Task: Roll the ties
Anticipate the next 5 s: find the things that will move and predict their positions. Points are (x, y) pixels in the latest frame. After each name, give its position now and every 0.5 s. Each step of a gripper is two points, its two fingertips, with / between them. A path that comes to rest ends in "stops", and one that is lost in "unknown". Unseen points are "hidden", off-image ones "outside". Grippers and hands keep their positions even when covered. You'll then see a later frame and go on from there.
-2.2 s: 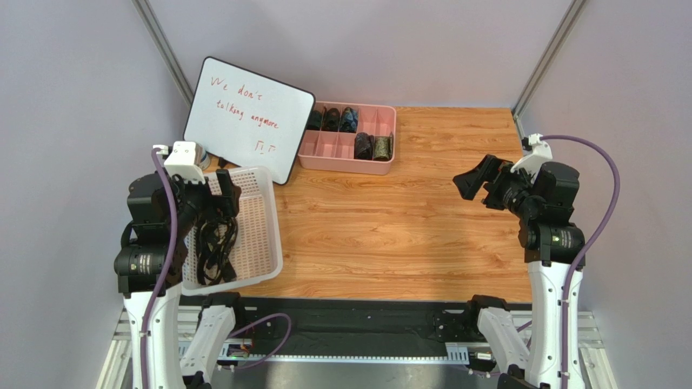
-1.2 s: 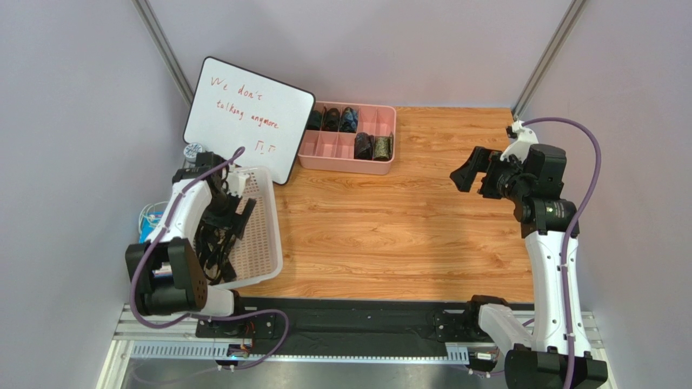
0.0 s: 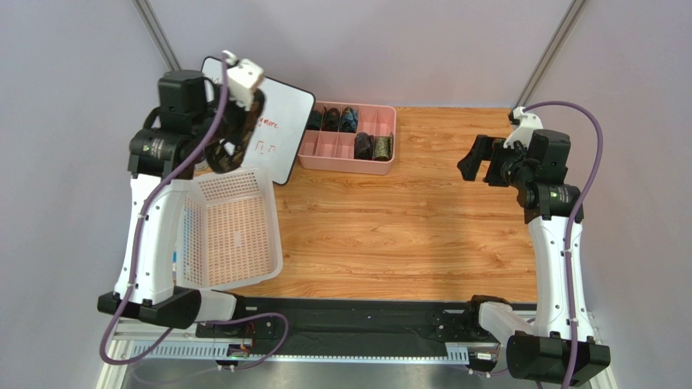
dark floral tie: (232, 138) (363, 215) (412, 249) (412, 249) (412, 249) (410, 243) (415, 237) (423, 241) (416, 260) (419, 261) (421, 258)
robot's left gripper: (256, 120)/(256, 120) (365, 198)/(367, 221) (329, 218)/(335, 244) (348, 216)/(357, 235) (399, 211)/(407, 232) (400, 225)/(401, 229) (370, 182)/(370, 182) (312, 217)/(312, 217) (302, 211)/(316, 222) (308, 203)/(322, 213) (296, 197)/(310, 203)
robot's right gripper: (460, 165)/(491, 168) (478, 179)/(510, 184) (448, 211)/(471, 204) (440, 224)/(453, 218) (429, 226)/(438, 224) (427, 228)/(427, 228) (464, 186)/(464, 186) (507, 253)/(507, 253) (497, 252)/(514, 234) (434, 263)/(440, 241) (431, 261)/(431, 261)

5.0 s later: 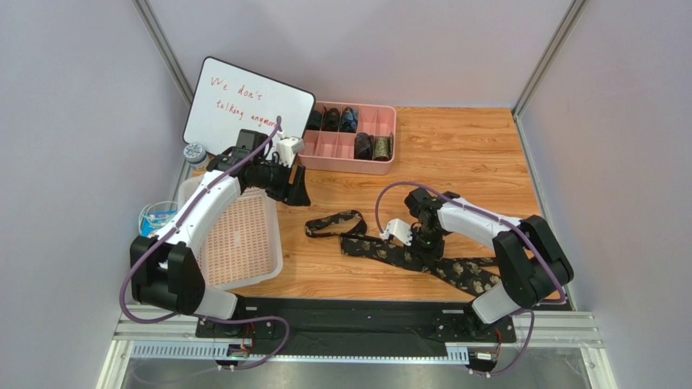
dark floral tie: (419, 260) (438, 236) (451, 242) (451, 241) (441, 224) (431, 229) (428, 238) (428, 238) (428, 237) (416, 227) (366, 196)
robot's left gripper: (296, 197)/(310, 203) (306, 201)/(317, 213) (345, 232)/(341, 253) (346, 230)/(346, 230) (345, 190)/(345, 190) (333, 207)/(335, 208) (326, 206)/(332, 221) (327, 218)/(328, 237) (318, 220)/(319, 234) (322, 192)/(322, 192) (303, 109)/(303, 109)
robot's right gripper: (431, 264)/(431, 263) (462, 232)/(462, 232) (466, 244)/(466, 244) (465, 239)/(465, 239) (479, 196)/(479, 196) (470, 221)/(471, 198) (475, 235)/(482, 205) (485, 258)/(497, 233) (474, 251)/(486, 228) (462, 228)/(477, 206) (415, 212)/(431, 189)

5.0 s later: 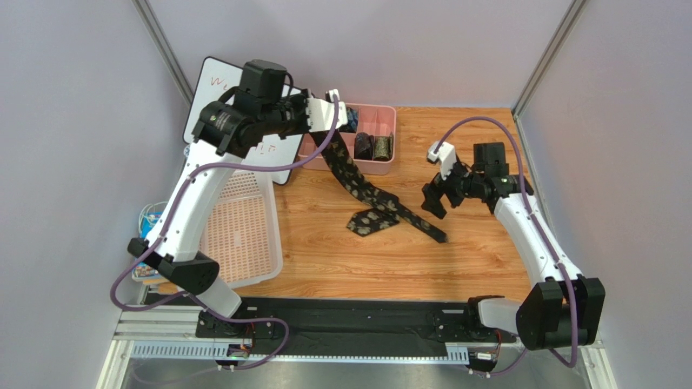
dark floral tie: (371, 197) (325, 186) (316, 175) (341, 155) (407, 159) (416, 225) (422, 230) (426, 230) stops
robot's left gripper: (307, 114)/(307, 114) (290, 86)/(290, 86) (282, 80)/(282, 80) (272, 88)/(272, 88) (326, 134)/(326, 134) (319, 208)/(319, 208) (308, 209)/(309, 215) (306, 203)/(306, 222) (314, 203)/(314, 222) (321, 207)/(319, 224) (333, 212)/(331, 223)
robot's right gripper: (422, 207)/(439, 184) (374, 207)/(389, 184) (328, 211)/(344, 188) (349, 175)/(349, 175) (491, 153)/(491, 153) (450, 231)/(450, 231) (467, 240)/(477, 214) (507, 232)/(516, 226) (524, 234)/(530, 231) (530, 235)/(536, 232) (534, 231)/(540, 228)

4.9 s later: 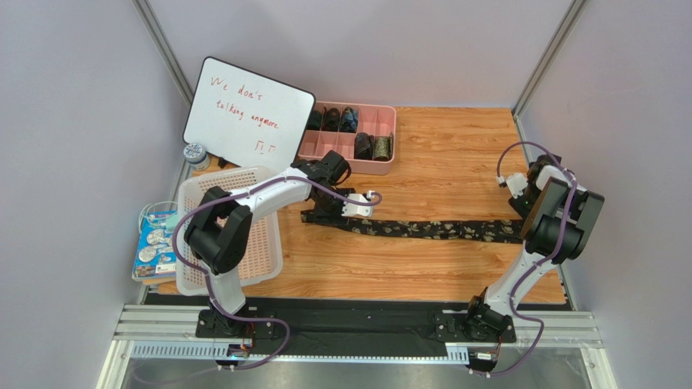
dark floral tie: (429, 229) (429, 228) (428, 226) (428, 226) (428, 226) (438, 224) (454, 226) stops
robot's left gripper: (333, 209)/(330, 225) (316, 220)/(316, 221) (315, 212)/(314, 226) (308, 194)/(313, 211) (293, 160)/(312, 182) (293, 177)/(317, 189) (310, 207)/(330, 207) (314, 212)/(331, 209) (314, 214)/(331, 211) stops
robot's right gripper: (534, 232)/(539, 228) (541, 229)/(546, 225) (539, 226)/(547, 219) (480, 211)/(495, 192) (394, 232)/(397, 213) (415, 229)/(417, 220) (414, 222)/(421, 207) (379, 233)/(392, 215) (381, 226)/(387, 211) (382, 224)/(384, 216) (375, 213)/(380, 204)

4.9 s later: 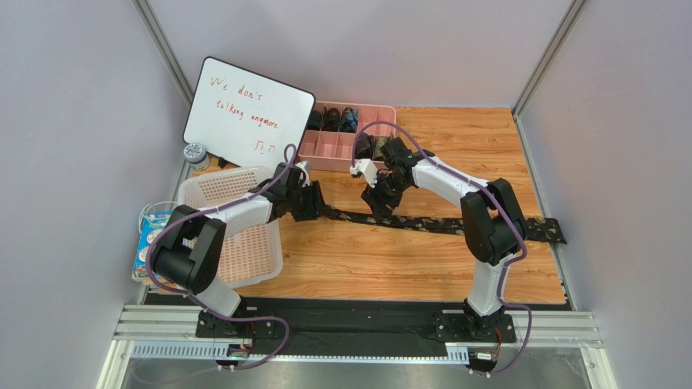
robot's left gripper: (317, 216)/(330, 214) (322, 213)/(332, 210) (328, 209)/(330, 208) (350, 204)/(350, 204) (355, 213)/(355, 213) (355, 213)/(355, 213) (355, 214)/(355, 214) (355, 213)/(355, 213) (343, 207)/(352, 205) (330, 213)/(344, 210) (342, 217)/(352, 215)
robot's right gripper: (377, 218)/(382, 206) (368, 215)/(370, 213) (366, 218)/(368, 217) (365, 217)/(367, 216) (363, 214)/(368, 213) (356, 206)/(363, 208) (353, 205)/(360, 207) (357, 207)/(357, 207) (359, 207)/(359, 207) stops

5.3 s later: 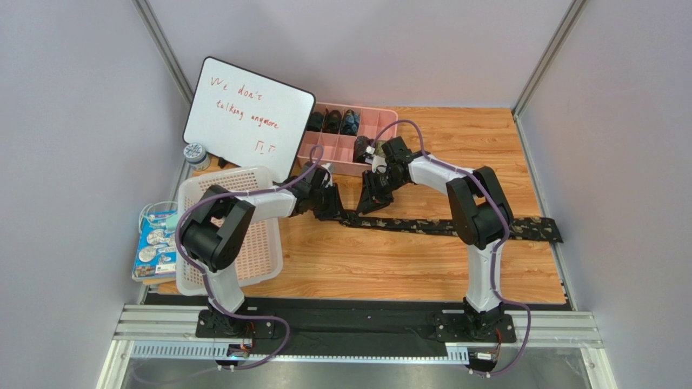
robot's right gripper: (358, 212)/(362, 213) (357, 212)/(364, 214) (357, 214)/(364, 216) (360, 210)/(366, 211) (378, 217)/(378, 217) (382, 186)/(382, 186) (368, 170)/(370, 170) (369, 191)/(376, 193) (358, 224)/(366, 229) (350, 222)/(358, 227) (349, 226)/(355, 229)

